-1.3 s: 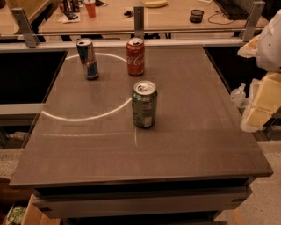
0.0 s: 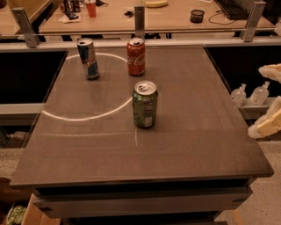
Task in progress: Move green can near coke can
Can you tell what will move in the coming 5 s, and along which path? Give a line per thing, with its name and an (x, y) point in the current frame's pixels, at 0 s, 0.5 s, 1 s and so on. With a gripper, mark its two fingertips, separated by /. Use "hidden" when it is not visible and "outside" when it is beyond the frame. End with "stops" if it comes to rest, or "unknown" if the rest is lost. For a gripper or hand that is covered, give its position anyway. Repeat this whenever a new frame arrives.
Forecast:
robot gripper: (260, 70)/(249, 132) (244, 75)/(240, 137) (233, 76)/(230, 139) (224, 77)/(218, 138) (214, 77)/(206, 138) (201, 81)/(190, 138) (191, 82)/(177, 137) (181, 83)/(166, 135) (168, 83)/(155, 135) (157, 80)/(146, 132) (145, 80)/(136, 124)

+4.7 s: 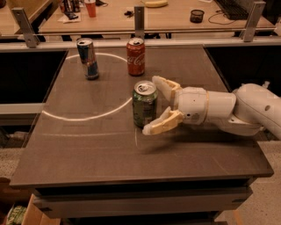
green soda can: (144, 104) (145, 103) (146, 101) (166, 101) (191, 103) (207, 92) (213, 75) (203, 63) (184, 55) (172, 55) (165, 59)
robot gripper: (153, 79)/(144, 131) (145, 82)/(136, 120) (143, 88)/(135, 109) (162, 87)/(154, 107) (188, 89)/(179, 108) (203, 78)/(194, 95) (209, 63)/(200, 78) (199, 51)/(190, 64) (181, 44)/(172, 56) (169, 45)/(161, 55) (162, 48)/(155, 58)

